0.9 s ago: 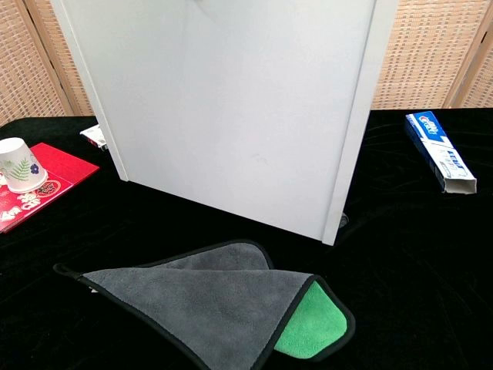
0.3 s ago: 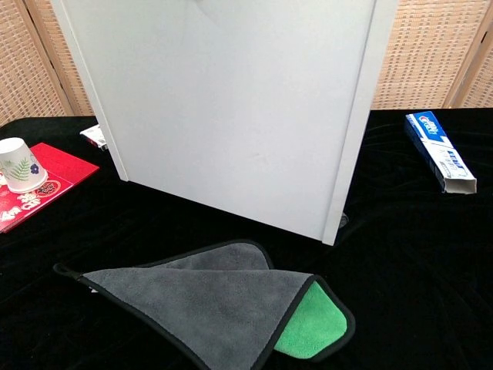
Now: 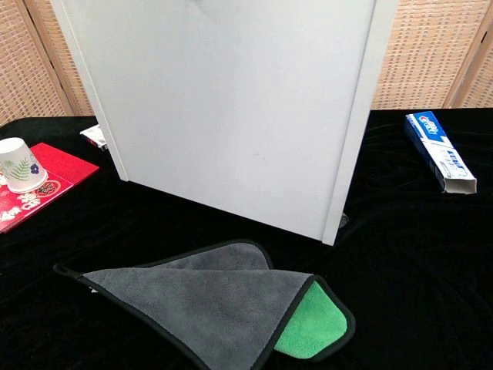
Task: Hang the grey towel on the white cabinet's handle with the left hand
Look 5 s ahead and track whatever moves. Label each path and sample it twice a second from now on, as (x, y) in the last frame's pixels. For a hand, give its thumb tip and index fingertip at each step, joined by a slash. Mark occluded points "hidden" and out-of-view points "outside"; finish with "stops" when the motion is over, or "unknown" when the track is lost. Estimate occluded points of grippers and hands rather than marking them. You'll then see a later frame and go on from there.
grey and green towel: (226, 301) (226, 301) (226, 301) (226, 301) (228, 287) (185, 215) (203, 188) (223, 183) (240, 184) (241, 182) (230, 183)
left robot hand: outside (5, 265)/(25, 212) (74, 297)/(106, 243) (118, 302)/(139, 264) (129, 248)/(144, 224) (117, 131)/(138, 112) (153, 79)/(179, 64) (197, 82)/(220, 70) (211, 80)/(235, 67) (216, 82)/(243, 68) (206, 88)/(229, 76)

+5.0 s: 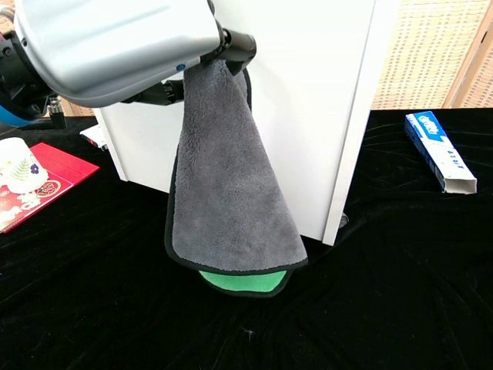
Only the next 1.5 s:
grey and green towel: (230, 183) (222, 188) (210, 190) (213, 190)
left robot hand: (206, 88)/(229, 76) (191, 96)/(211, 86) (138, 113)/(196, 62) (87, 113)/(172, 0)

